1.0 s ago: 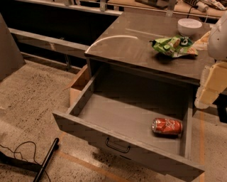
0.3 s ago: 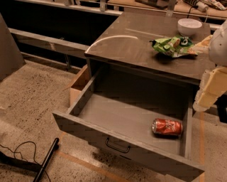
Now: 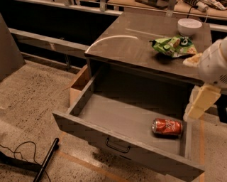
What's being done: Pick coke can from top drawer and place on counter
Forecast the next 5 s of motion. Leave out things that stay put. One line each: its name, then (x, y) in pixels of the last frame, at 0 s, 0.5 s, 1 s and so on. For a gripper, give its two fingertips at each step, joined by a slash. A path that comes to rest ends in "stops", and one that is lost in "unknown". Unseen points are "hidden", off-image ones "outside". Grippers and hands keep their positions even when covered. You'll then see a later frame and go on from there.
red coke can: (167, 127) (167, 128) (167, 128) (167, 128) (167, 128) (167, 128) (167, 129) (166, 123) (163, 109) (159, 90) (156, 71)
robot gripper: (187, 119)/(184, 62) (170, 128)/(170, 79) (157, 131)/(160, 89) (156, 135)/(159, 96) (157, 138)/(159, 105) (158, 141)/(159, 115) (159, 137)/(159, 121) (157, 131)/(158, 114) (153, 118)/(155, 100) (148, 97)/(153, 80) (143, 77)/(150, 59)

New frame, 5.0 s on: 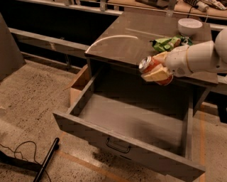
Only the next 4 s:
red coke can: (156, 71) (146, 59) (136, 47) (127, 37) (121, 32) (118, 36) (116, 35) stops
green chip bag: (174, 47) hidden hidden hidden hidden (179, 45) (181, 45) stops
robot gripper: (143, 77)/(150, 59) (134, 63)/(143, 48) (125, 50)/(135, 37) (117, 39)/(128, 28) (110, 33)/(122, 23) (108, 35)/(120, 27) (107, 40)/(123, 27) (109, 45)/(131, 28) (117, 50)/(141, 31)

